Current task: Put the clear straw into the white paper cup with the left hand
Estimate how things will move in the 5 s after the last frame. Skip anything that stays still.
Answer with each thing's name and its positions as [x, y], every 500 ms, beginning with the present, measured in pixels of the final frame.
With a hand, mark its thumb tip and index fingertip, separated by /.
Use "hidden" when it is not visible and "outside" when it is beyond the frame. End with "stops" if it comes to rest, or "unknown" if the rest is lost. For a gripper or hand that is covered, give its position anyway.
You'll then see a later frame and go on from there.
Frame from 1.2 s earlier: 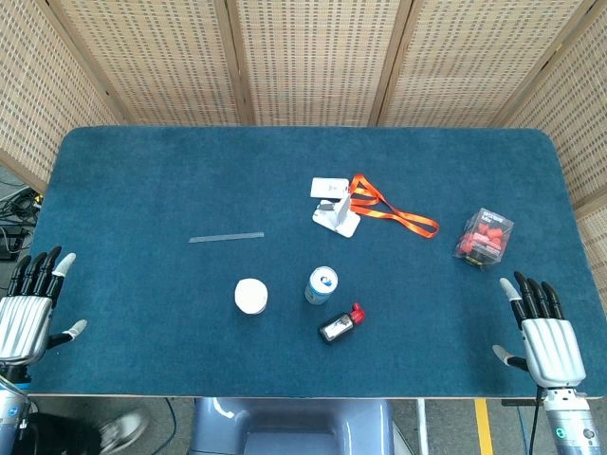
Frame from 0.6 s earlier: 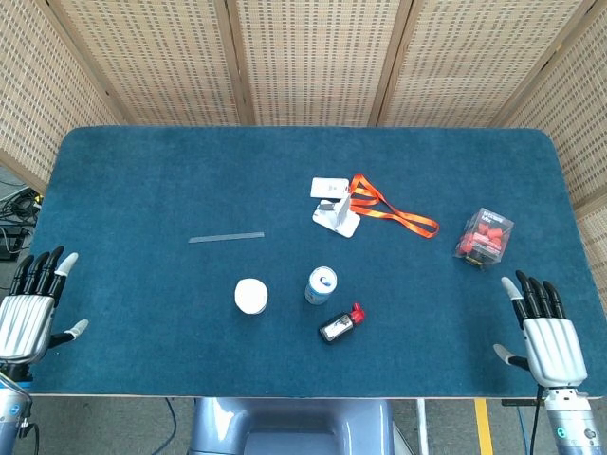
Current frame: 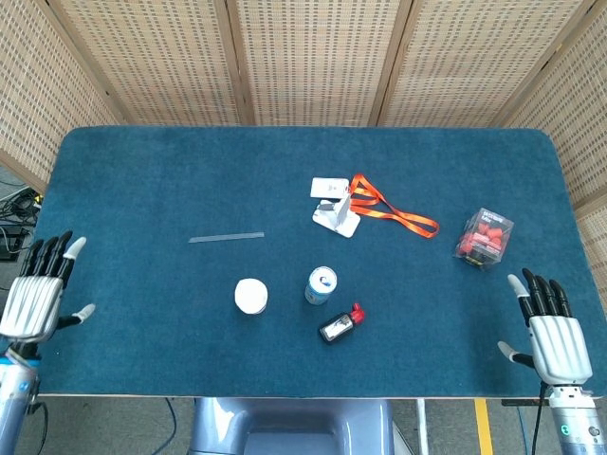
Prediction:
clear straw: [227, 237] [227, 237] [227, 237] [227, 237] [227, 237] [227, 237] [227, 237] [226, 239] [228, 236] [226, 228] [235, 258]
left robot hand: [93, 306]/[83, 239] [140, 263]/[141, 218] [182, 238]/[187, 214] [205, 236]/[209, 220] [217, 239]/[220, 226] [222, 242]/[225, 230] [223, 242]/[226, 232] [222, 243]/[225, 233] [223, 240]/[226, 231] [224, 231]/[225, 224] [236, 262]/[237, 254]
right robot hand: [499, 343]/[509, 276] [506, 339]/[521, 272] [513, 336]/[530, 268] [518, 333]/[538, 266] [521, 331]/[545, 264] [523, 331]/[548, 263] [525, 330]/[550, 263] [525, 330]/[550, 263] [525, 330]/[550, 263] [519, 331]/[544, 264] [514, 334]/[537, 266]

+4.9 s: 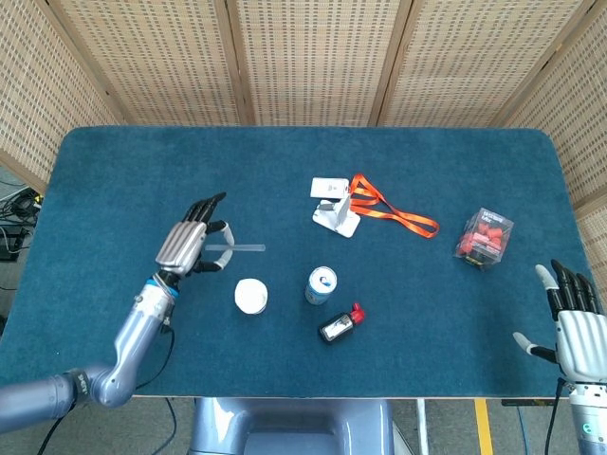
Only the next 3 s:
clear straw: [230, 247] [255, 302] [253, 300] [259, 291] [266, 283] stops
left robot hand: [230, 251]/[231, 244] [259, 303]/[260, 295] [254, 303]/[255, 296] [254, 300]/[258, 280] [252, 304]/[261, 258] [231, 299]/[235, 235] [175, 291]/[177, 226]

